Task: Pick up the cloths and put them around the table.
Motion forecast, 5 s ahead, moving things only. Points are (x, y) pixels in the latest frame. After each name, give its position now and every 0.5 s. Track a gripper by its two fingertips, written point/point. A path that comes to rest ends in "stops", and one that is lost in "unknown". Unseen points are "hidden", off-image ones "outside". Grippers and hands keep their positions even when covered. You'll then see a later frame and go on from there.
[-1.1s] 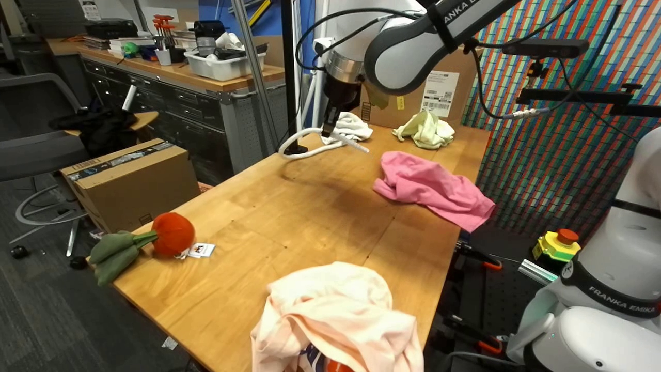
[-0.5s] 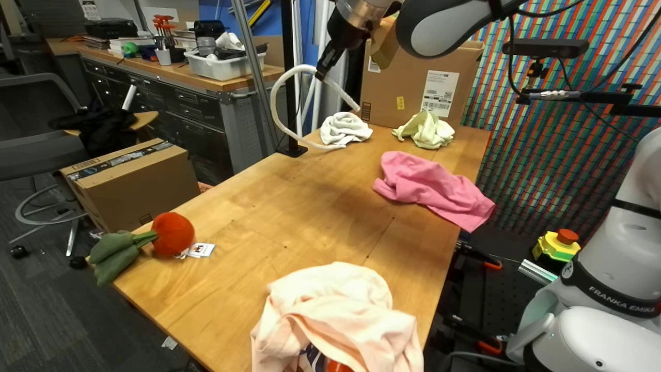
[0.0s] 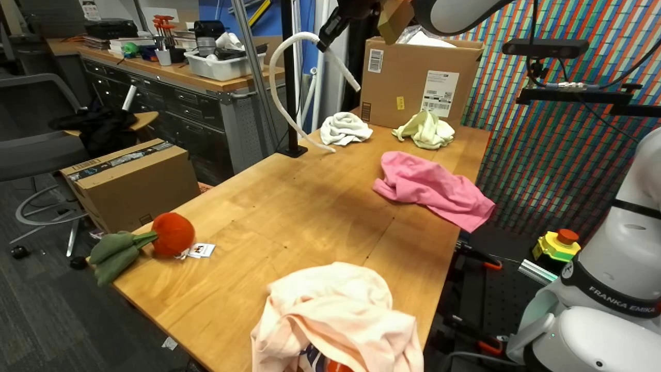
white rope: (307, 86) (312, 113) (325, 116) (324, 132) (313, 160) (303, 165) (301, 170) (300, 173) stops
gripper: (322, 45)/(320, 47) (321, 81)/(320, 83) (335, 84)/(334, 86) (334, 101)/(334, 103) (320, 137)/(319, 139) (310, 144)/(309, 146) (308, 149)/(307, 151) (313, 162)/(311, 164) (314, 166)/(313, 168) (314, 168)/(308, 174) (319, 163)/(305, 178)

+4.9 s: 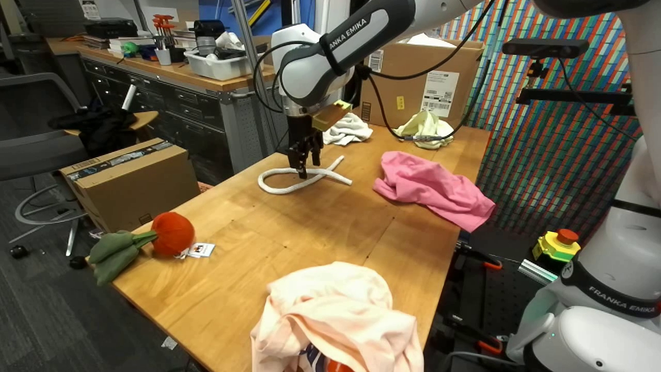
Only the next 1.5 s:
gripper: (317, 165)/(305, 177) (323, 154)/(310, 169) (340, 129)/(330, 139) (364, 105)/(356, 113)

